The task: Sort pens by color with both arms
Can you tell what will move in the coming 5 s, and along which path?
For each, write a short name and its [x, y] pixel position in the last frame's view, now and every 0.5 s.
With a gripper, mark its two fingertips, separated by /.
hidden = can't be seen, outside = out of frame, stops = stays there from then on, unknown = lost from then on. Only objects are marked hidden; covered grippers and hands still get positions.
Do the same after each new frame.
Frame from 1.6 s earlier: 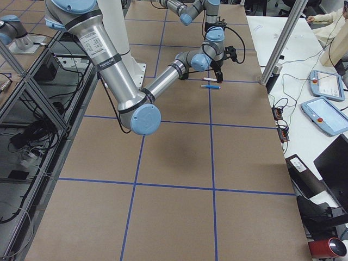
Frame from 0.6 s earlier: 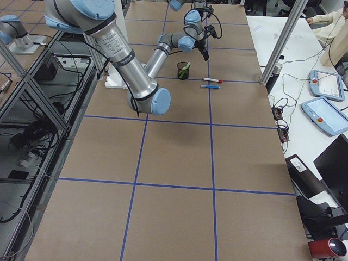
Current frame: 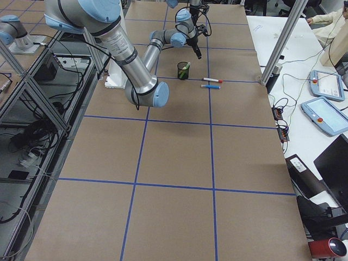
green highlighter pen: [185, 70] [185, 70] [185, 70] [185, 70] [185, 70] [185, 70] [185, 70] [186, 67] [187, 63] [193, 58] [200, 56]
robot's right gripper: [196, 50]/[200, 58] [193, 56]/[197, 64] [190, 59]/[193, 66] [189, 61]/[192, 66] [190, 62]/[192, 66] [190, 62]/[192, 65] [191, 63]/[192, 65] [191, 63]/[192, 64] [193, 58]/[193, 60] [198, 51]/[199, 53] [208, 47]/[208, 49]

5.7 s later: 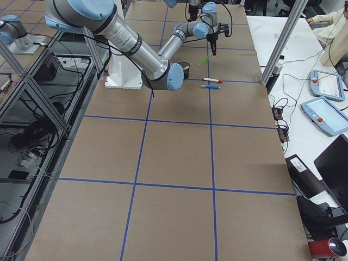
green highlighter pen: [206, 59] [207, 62] [208, 64] [210, 67] [212, 71] [213, 74] hidden hidden hidden hidden hidden
robot's left gripper: [193, 27]/[190, 31] [193, 28]/[190, 31] [193, 28]/[190, 32] [193, 28]/[190, 32] [193, 28]/[190, 32] [194, 29]/[192, 33] [195, 33]/[193, 37] [194, 41]/[191, 45] [189, 51]/[185, 55] [189, 57]/[185, 60] [190, 62]/[186, 66]
robot's right gripper: [215, 55]/[215, 57] [217, 60]/[217, 62] [218, 60]/[218, 61] [217, 61]/[217, 62] [217, 56]/[218, 64] [216, 59]/[218, 69] [218, 65]/[220, 76] [222, 76]/[222, 89] [225, 80]/[224, 92] [226, 86]/[224, 99] [226, 89]/[223, 102]

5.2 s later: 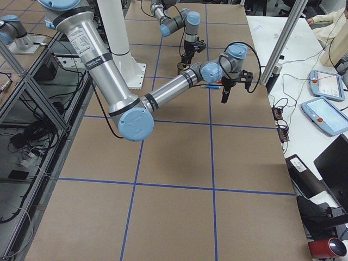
yellow highlighter pen: [184, 70] [184, 70] [184, 70] [184, 70] [184, 70] [184, 70] [184, 70] [184, 69] [186, 66] [193, 59] [199, 52]
robot's left gripper: [189, 64]/[185, 68] [189, 65]/[185, 69] [190, 66]/[186, 69] [190, 66]/[186, 69] [189, 66]/[186, 69] [189, 66]/[187, 69] [189, 67]/[187, 68] [189, 67]/[188, 68] [189, 64]/[188, 65] [192, 56]/[191, 57] [202, 47]/[201, 48]

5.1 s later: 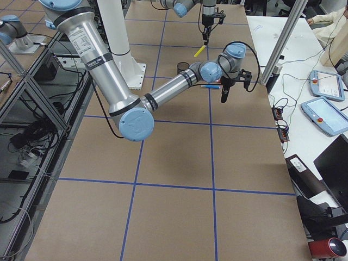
yellow highlighter pen: [200, 51] [209, 51] [216, 51] hidden hidden hidden hidden hidden hidden [210, 68] [210, 68]
robot's left gripper: [205, 45]/[204, 47] [219, 44]/[218, 45] [223, 48]/[223, 49] [217, 56]/[217, 57] [214, 59]/[214, 60] [214, 60]/[214, 62] [216, 59]/[216, 60] [220, 42]/[220, 46] [223, 22]/[221, 26] [225, 3]/[221, 7] outside
robot's right gripper: [225, 90]/[223, 102] [225, 89]/[223, 101] [224, 88]/[222, 100] [224, 89]/[222, 101] [224, 89]/[222, 101] [223, 88]/[221, 101] [223, 89]/[221, 101] [224, 91]/[223, 104] [225, 103]/[228, 116] [222, 120]/[227, 135] [216, 135]/[221, 151]

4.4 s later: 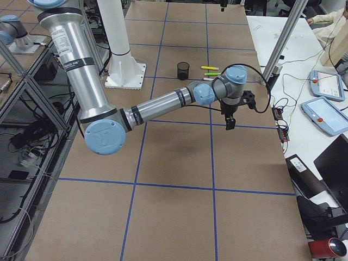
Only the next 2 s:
robot's left gripper: [225, 7]/[222, 11] outside outside outside outside
robot's right gripper: [223, 116]/[227, 130] [217, 133]/[222, 149] [213, 141]/[217, 157] [211, 148]/[215, 165] [209, 153]/[212, 171]

